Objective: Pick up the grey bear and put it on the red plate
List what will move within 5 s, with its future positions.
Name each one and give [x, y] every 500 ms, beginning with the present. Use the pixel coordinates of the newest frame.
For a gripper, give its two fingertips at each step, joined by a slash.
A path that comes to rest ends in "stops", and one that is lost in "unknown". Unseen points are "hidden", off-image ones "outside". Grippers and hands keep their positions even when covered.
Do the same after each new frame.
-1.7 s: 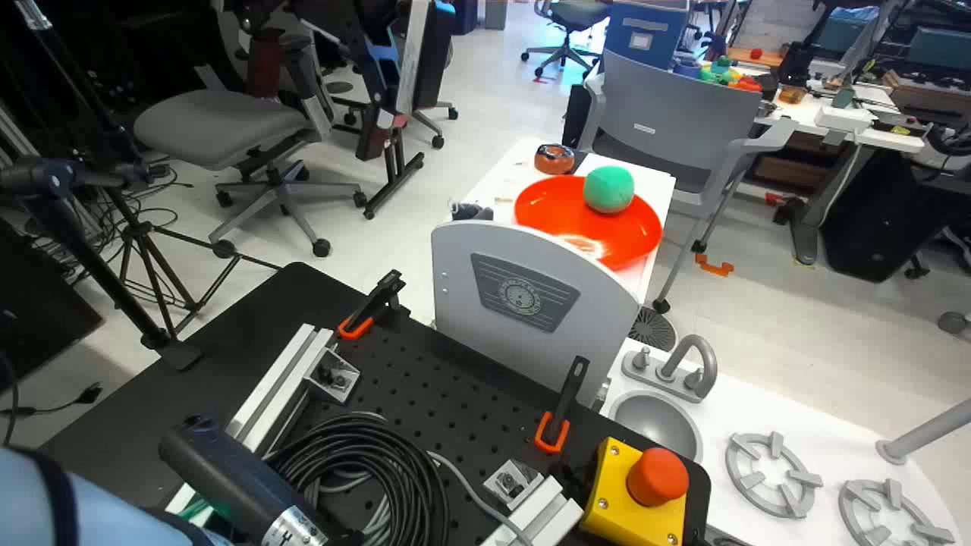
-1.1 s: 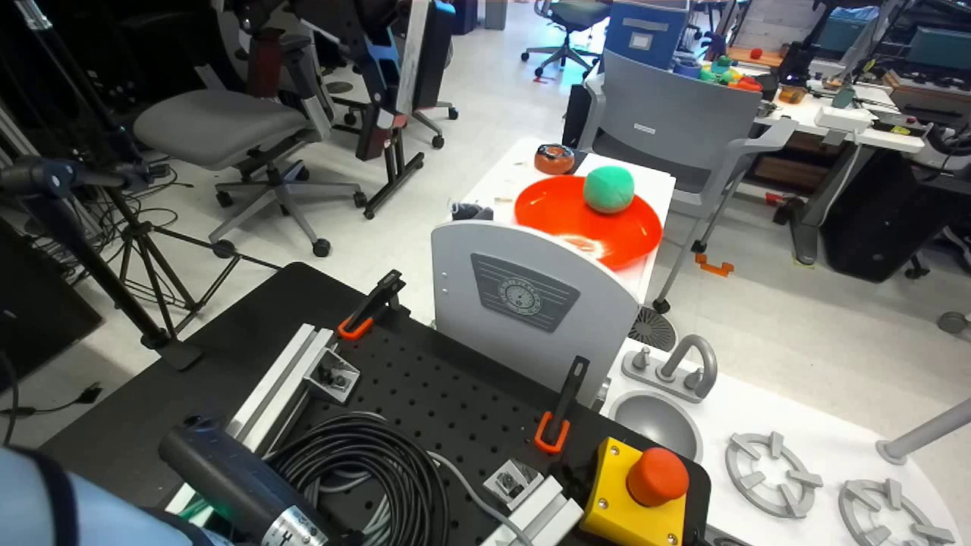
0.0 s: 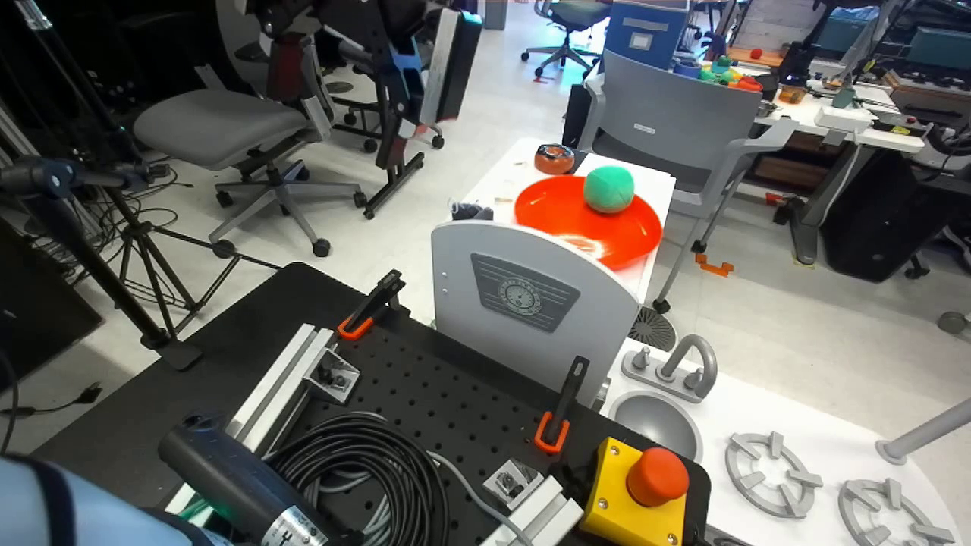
gripper: [388, 164]/[289, 104] [437, 189]/[350, 109] [445, 184]/[366, 98] [499, 175]/[436, 95] [534, 176]/[491, 101] [572, 195]/[546, 126] [554, 197]/[519, 132] [546, 218]/[478, 160] [576, 194]/[485, 146] [620, 157]/[523, 114] [627, 158]/[529, 113]

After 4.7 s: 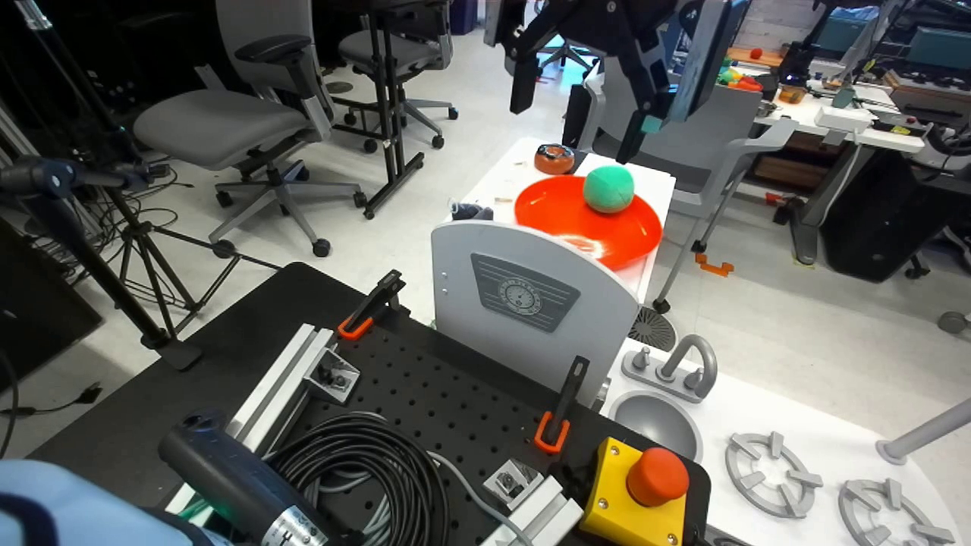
gripper: [624, 157]/[527, 113] [630, 153]/[532, 108] [652, 103]/[552, 61] [664, 73]/[573, 24] [625, 78]/[542, 23] [666, 87]/[567, 55] [712, 88]/[605, 76] [731, 70]/[636, 61] [689, 77]/[614, 55] [677, 84]/[605, 58] [704, 68]/[628, 42]

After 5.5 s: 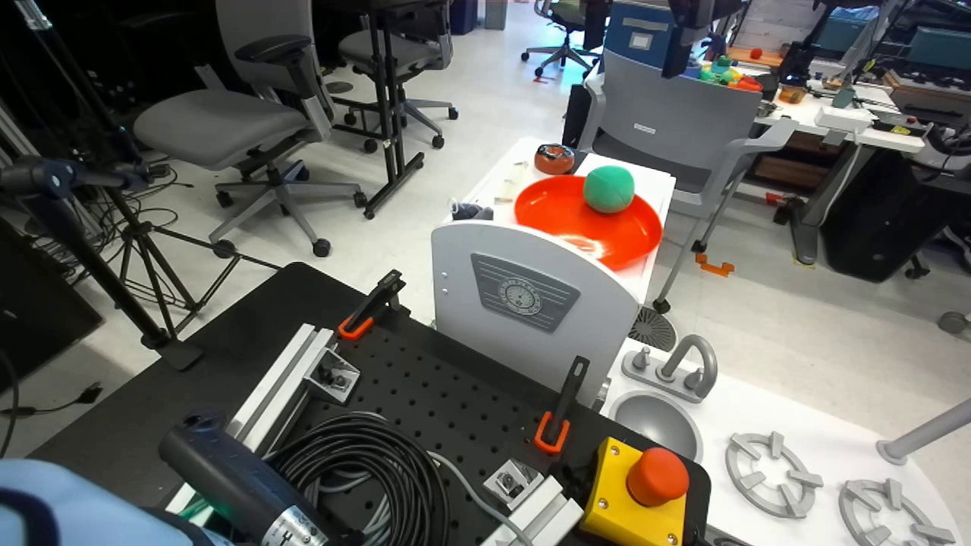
gripper: [670, 74]/[595, 51] [603, 85]/[528, 64] [538, 106]/[465, 77] [528, 108]/[455, 76] [537, 120]/[466, 88] [533, 149]/[462, 122] [521, 163]/[451, 140] [531, 155]/[459, 136] [525, 150]/[453, 133] [499, 149]/[428, 129] [498, 150]/[426, 129]

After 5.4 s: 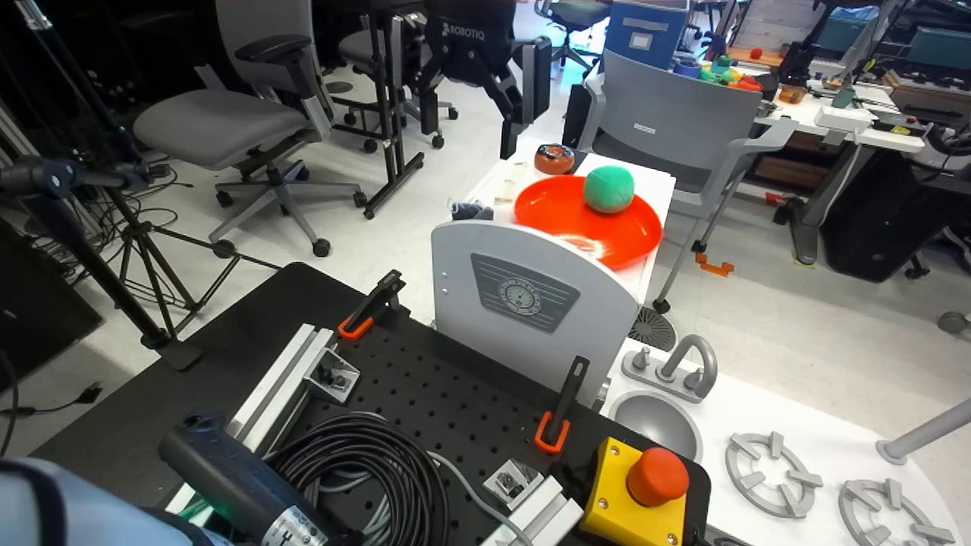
gripper: [506, 155]/[435, 133] [500, 170]/[429, 147] [506, 173]/[436, 149] [529, 172]/[460, 151] [529, 186]/[461, 166] [514, 189]/[447, 167] [512, 185]/[445, 162] [512, 185]/[445, 162] [517, 186]/[448, 167] [515, 190]/[445, 173] [510, 190]/[441, 174]

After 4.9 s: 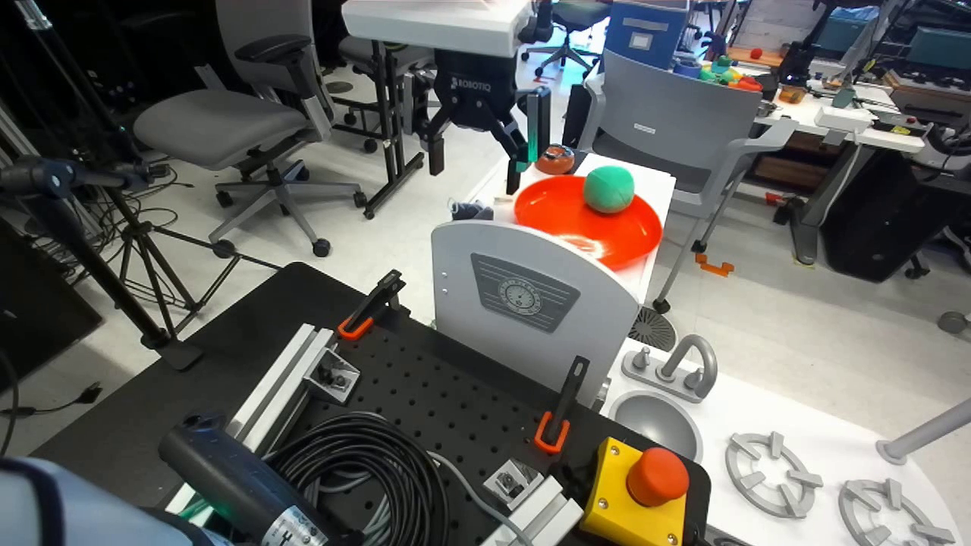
gripper: [510, 190]/[441, 174] [509, 190]/[440, 174] [509, 192]/[441, 175] [516, 198]/[448, 179] [504, 201]/[437, 181] [502, 200]/[436, 179] [506, 193]/[443, 171] [511, 184]/[454, 160] [511, 187]/[454, 164] [503, 201]/[446, 178] [500, 209]/[442, 187]

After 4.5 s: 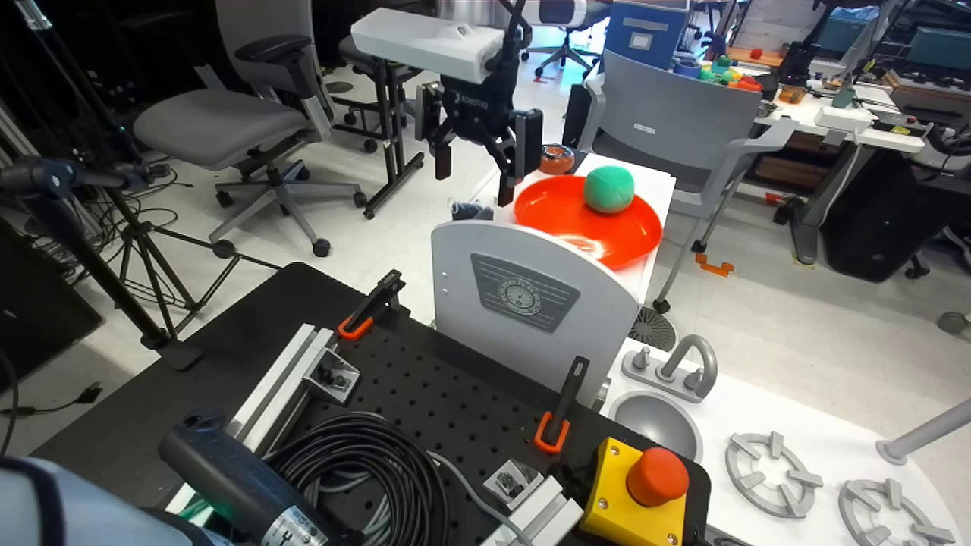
small grey plush bear: [472, 214] [472, 214] [472, 214] [470, 214] [469, 214] [469, 214] [469, 214] [468, 206] [468, 198] [467, 177] [481, 145]
gripper: [503, 202]/[446, 179] [500, 210]/[442, 187] [498, 213]/[439, 191] [490, 216]/[446, 199] [472, 213]/[463, 209] [468, 211]/[467, 211] [468, 210]/[467, 210] [467, 200]/[466, 200] [468, 189]/[467, 188] [465, 169]/[464, 168] [480, 134]/[479, 134]

